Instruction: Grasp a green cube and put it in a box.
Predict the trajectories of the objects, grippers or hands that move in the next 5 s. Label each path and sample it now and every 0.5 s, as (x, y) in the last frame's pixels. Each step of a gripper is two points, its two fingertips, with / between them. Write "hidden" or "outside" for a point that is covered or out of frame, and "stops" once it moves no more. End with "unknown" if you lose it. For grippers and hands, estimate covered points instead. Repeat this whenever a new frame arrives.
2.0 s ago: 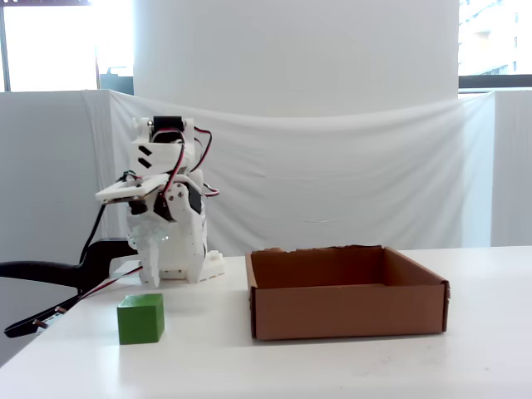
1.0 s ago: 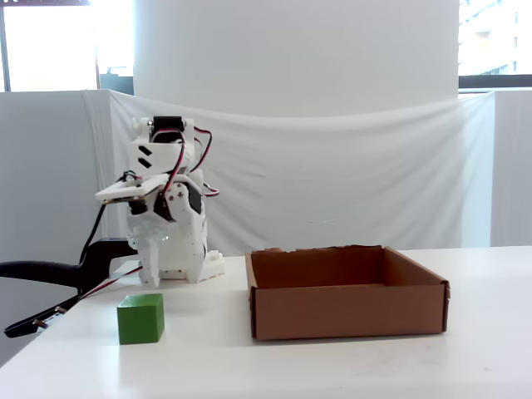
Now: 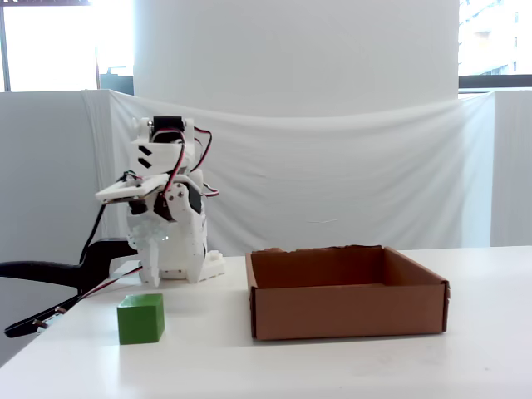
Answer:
green cube: (141, 318) (141, 318) (141, 318) (141, 318) (141, 318) (141, 318) (141, 318) (141, 312) (152, 293) (212, 241) (294, 235)
gripper: (163, 318)/(176, 318) (163, 318)/(176, 318) (161, 319)/(175, 318) (138, 272)/(167, 271) (108, 302)/(147, 303) (121, 338)/(160, 339) (125, 357)/(149, 357) (129, 357)/(140, 357) (135, 332)/(146, 332) (201, 278)/(212, 277) (283, 274)/(293, 272)

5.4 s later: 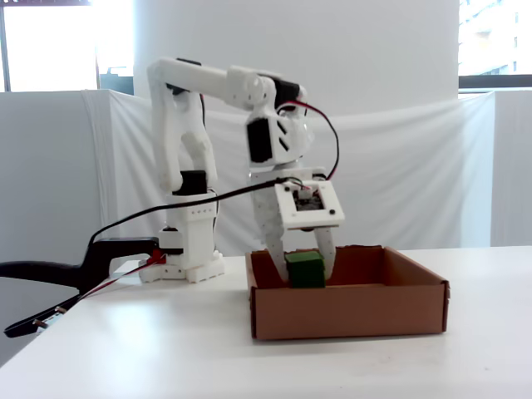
green cube: (305, 272) (303, 290) stops
gripper: (288, 308)/(298, 307) (281, 318)/(305, 316) (185, 277)/(198, 275) (167, 293)/(178, 292) (161, 309)/(173, 308) (162, 319)/(173, 318) stops

